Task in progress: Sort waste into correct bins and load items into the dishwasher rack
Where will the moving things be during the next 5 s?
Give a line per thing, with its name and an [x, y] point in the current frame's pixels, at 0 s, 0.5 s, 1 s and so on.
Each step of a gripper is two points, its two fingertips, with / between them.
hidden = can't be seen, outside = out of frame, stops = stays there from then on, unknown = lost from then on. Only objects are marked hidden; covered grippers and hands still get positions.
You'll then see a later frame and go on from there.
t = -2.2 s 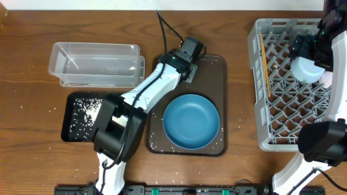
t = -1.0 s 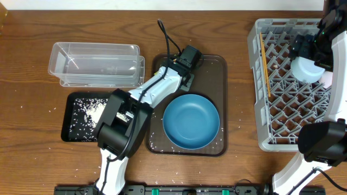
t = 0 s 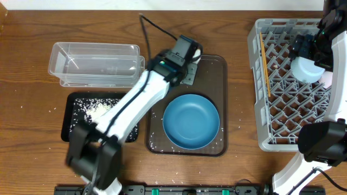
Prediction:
crumpled white napkin: [194, 56] hidden hidden [99, 62] [98, 68] stops
yellow snack wrapper: hidden hidden [170, 70] [170, 70] [170, 70] [170, 70] [170, 70] [171, 70] [172, 71] [134, 60] [104, 56]
robot's left gripper: [185, 69]/[185, 69] [176, 58]/[177, 58] [116, 40]/[117, 40] [91, 48]/[100, 36] [136, 46]/[148, 41] [167, 63]/[179, 66] [166, 69]/[176, 73] [167, 71]/[176, 74] [172, 72]/[173, 73] [151, 34]/[152, 34] [100, 43]/[101, 41]

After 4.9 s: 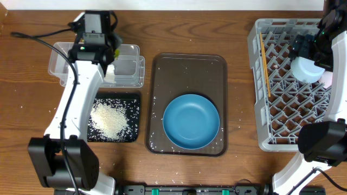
yellow snack wrapper: [104, 52] [101, 70] stops
robot's left gripper: [103, 41]/[104, 40] [92, 51]/[102, 38] [36, 77]/[48, 53] [3, 136]/[16, 105] stops
robot's right gripper: [299, 59]/[333, 70] [299, 59]/[333, 70] [299, 59]/[333, 70] [299, 59]/[333, 70] [271, 52]/[298, 67] [188, 98]/[214, 86] [156, 123]/[177, 100] [164, 140]/[182, 121] [172, 137]/[181, 129] [176, 133]/[178, 132] [174, 131]/[174, 131]

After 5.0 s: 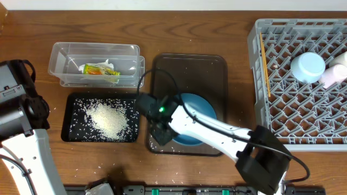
blue plate: [188, 119] [217, 84] [299, 69] [300, 72] [300, 74] [305, 79] stops
robot's right gripper: [174, 131]/[174, 131] [202, 86]/[202, 86] [283, 72]/[283, 72] [307, 69]/[307, 69] [292, 77]/[292, 77] [295, 82]/[295, 82] [295, 81]/[295, 81] [291, 84]/[291, 84] [295, 82]/[295, 82] stops

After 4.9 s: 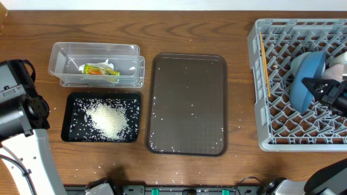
blue plate: [307, 81] [303, 80] [300, 76] [307, 77] [317, 80] [327, 82] [330, 88] [327, 88] [327, 88] [327, 88] [327, 101]
robot's right gripper: [294, 85]/[294, 85] [292, 80]/[292, 80] [290, 80]/[290, 80] [296, 82]/[296, 82] [297, 82]/[297, 82] [305, 97]/[305, 99] [303, 104]/[304, 114] [298, 101]/[302, 122] [310, 101]/[324, 121] [346, 86]/[346, 86] [332, 81]/[332, 81]

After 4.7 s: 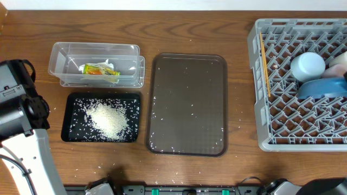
blue plate: [327, 88] [327, 109] [326, 118] stops
brown serving tray: [187, 105] [187, 105] [187, 105] [187, 105] [187, 105] [187, 105] [187, 105] [187, 105] [187, 105] [189, 98] [191, 93]
robot's right gripper: [339, 76]/[339, 76] [332, 89]/[332, 89] [331, 96]/[331, 96] [281, 89]/[293, 98] [237, 90]/[265, 92] [236, 88]/[250, 89] [226, 94]/[237, 94] [226, 92]/[232, 92] [226, 93]/[232, 94] [226, 87]/[227, 87] [237, 81]/[237, 81]

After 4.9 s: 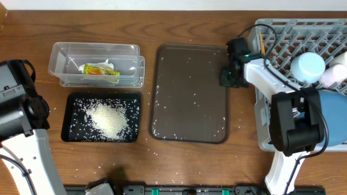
brown serving tray: [191, 94] [193, 91] [196, 89] stops
robot's right gripper: [233, 82]/[233, 82] [238, 78]/[238, 78] [237, 78]/[238, 78] [237, 77]/[238, 77] [235, 73]/[246, 71] [221, 84]/[221, 84] [233, 99]/[233, 99] [235, 99]/[235, 99] [237, 99]/[237, 99] [236, 97]/[236, 97] [235, 93]/[239, 93]

